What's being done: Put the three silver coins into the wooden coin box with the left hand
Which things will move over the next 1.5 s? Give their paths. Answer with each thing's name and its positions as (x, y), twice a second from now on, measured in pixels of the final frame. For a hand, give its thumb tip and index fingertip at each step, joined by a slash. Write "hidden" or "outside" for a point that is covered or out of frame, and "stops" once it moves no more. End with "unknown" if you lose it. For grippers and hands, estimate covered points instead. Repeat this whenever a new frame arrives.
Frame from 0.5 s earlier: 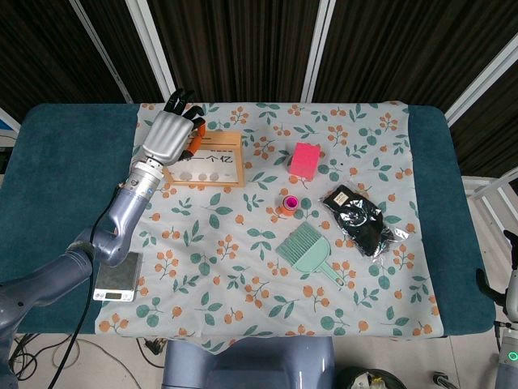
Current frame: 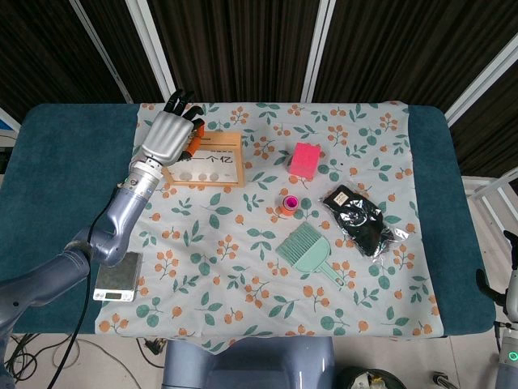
silver coin: (197, 136) (199, 144) (205, 174) (205, 174)
left robot hand: (199, 137)/(201, 135) (199, 138)/(201, 134) (199, 140)/(201, 132) (197, 137)/(201, 123)

